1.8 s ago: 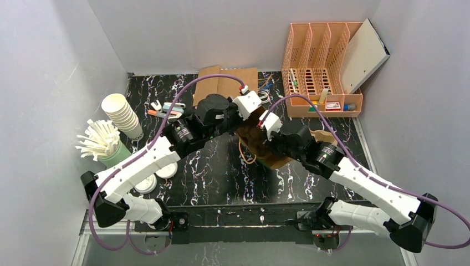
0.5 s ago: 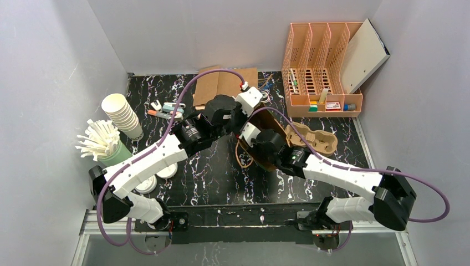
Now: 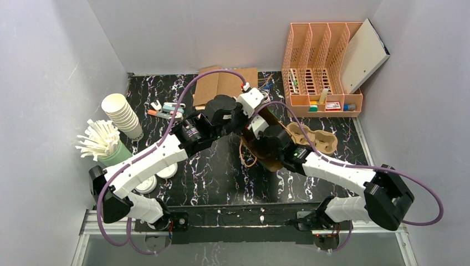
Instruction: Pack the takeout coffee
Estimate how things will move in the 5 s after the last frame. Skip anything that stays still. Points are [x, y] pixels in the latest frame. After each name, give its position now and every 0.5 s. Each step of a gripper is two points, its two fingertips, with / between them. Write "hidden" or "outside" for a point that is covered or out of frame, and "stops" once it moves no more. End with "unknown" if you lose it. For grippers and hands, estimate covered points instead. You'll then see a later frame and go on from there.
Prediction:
green paper bag: [264, 139] [267, 134] [267, 133] [266, 132] [264, 133] [263, 134] [260, 133] [258, 135] [257, 143] [252, 141] [250, 143]
left gripper: [246, 120]/[243, 123] [246, 120]/[243, 123] [246, 120]/[243, 123] [249, 116]/[246, 119] [251, 116]/[248, 119] [250, 116]/[248, 119] [242, 112]/[239, 115] [237, 107]/[234, 109] [236, 116]/[233, 116] [231, 117]/[227, 118] [230, 122]/[226, 122]

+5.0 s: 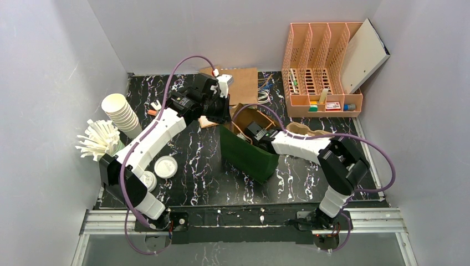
green paper bag: [250, 143] [252, 144] [253, 144] [254, 143] [255, 143] [255, 142] [247, 139] [237, 133] [221, 123] [202, 119] [194, 118]
left gripper: [230, 122]/[226, 123] [231, 123]/[227, 123] [232, 123]/[228, 124] [233, 122]/[229, 123] [235, 118]/[231, 120] [238, 115]/[233, 116] [229, 113]/[225, 114] [218, 111]/[214, 112] [203, 108]/[198, 110] [185, 105]/[180, 106] [177, 84]/[166, 86]
right gripper: [247, 143]/[245, 149] [247, 136]/[251, 144] [248, 130]/[256, 139] [251, 115]/[263, 128] [253, 102]/[267, 118] [252, 102]/[265, 120] [245, 96]/[257, 116] [250, 88]/[260, 108] [270, 82]/[275, 100] [273, 87]/[275, 106] [265, 81]/[265, 101]

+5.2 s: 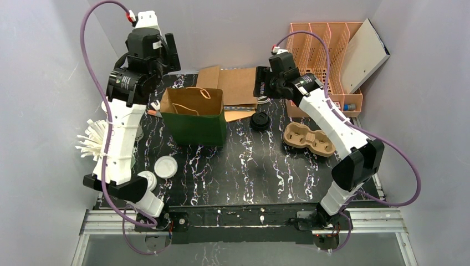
white paper cup: [117, 108] [117, 108] [117, 108] [117, 108] hidden hidden hidden hidden hidden hidden [133, 49]
left gripper: [176, 68]/[161, 70] [168, 107]/[152, 109] [166, 96]/[137, 94] [152, 95]/[127, 92] [133, 103]/[127, 104] [132, 100]/[127, 101] [131, 98]/[126, 99] [128, 93]/[123, 94] [119, 81]/[114, 83] [113, 68]/[108, 71] [129, 49]/[125, 56]
right gripper: [259, 75]/[257, 96] [272, 99]/[268, 116] [277, 101]/[272, 120] [282, 102]/[276, 122] stops

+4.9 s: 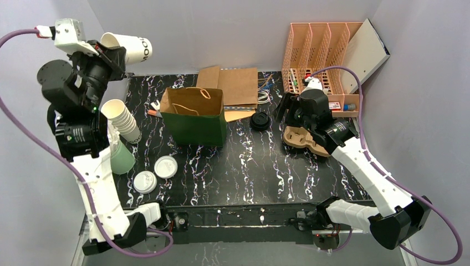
white paper cup: [127, 48] [173, 52] [243, 66] [280, 132] [256, 149] [247, 156] [248, 157] [249, 157] [251, 158] [252, 160] [253, 162]
left gripper: [125, 48]/[120, 56] [161, 53]/[156, 59] [234, 64]/[230, 69] [282, 129]/[277, 134] [266, 151]/[263, 157] [258, 159]/[255, 164] [259, 159]/[256, 164] [261, 158]/[258, 164] [264, 158]/[259, 165] [272, 157]/[261, 169] [276, 152]/[260, 170]
right gripper: [283, 101]/[277, 121] [286, 101]/[281, 121] [288, 100]/[283, 119] [295, 101]/[291, 119] [285, 103]/[282, 121] [281, 106]/[279, 123] [276, 104]/[276, 119] [271, 101]/[272, 116] [265, 99]/[268, 113] [258, 97]/[262, 111] [251, 97]/[259, 111]

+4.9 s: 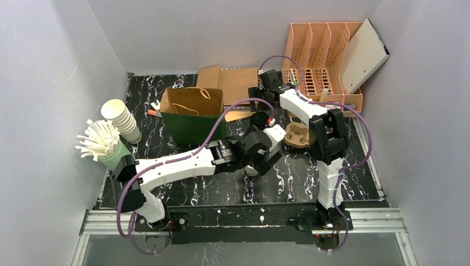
black cup lid: [260, 120] [260, 120] [260, 120] [261, 119] [263, 117] [266, 124] [263, 145] [256, 157] stops
left gripper: [279, 156]/[262, 173] [262, 139]/[250, 158] [258, 137]/[246, 158] [257, 138]/[245, 158] [254, 139]/[242, 161] [238, 145]/[232, 169] [229, 153]/[228, 177] [231, 160]/[228, 175] stops
right gripper: [251, 96]/[257, 110] [252, 107]/[269, 114] [252, 115]/[270, 117] [253, 114]/[271, 116] [255, 112]/[273, 114] [259, 118]/[275, 120] [254, 140]/[272, 142] [246, 152]/[265, 153] stops

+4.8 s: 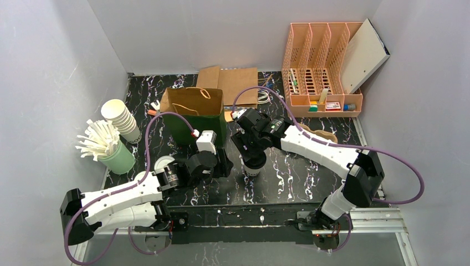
left gripper: [231, 161]/[227, 176] [232, 162]/[228, 176] [235, 160]/[230, 172] [240, 155]/[233, 165] [241, 154]/[235, 164] stops
right gripper: [243, 153]/[263, 152] [245, 150]/[264, 151] [256, 147]/[270, 149] [270, 147]/[279, 150] [267, 152]/[277, 154] [267, 153]/[276, 155] stops

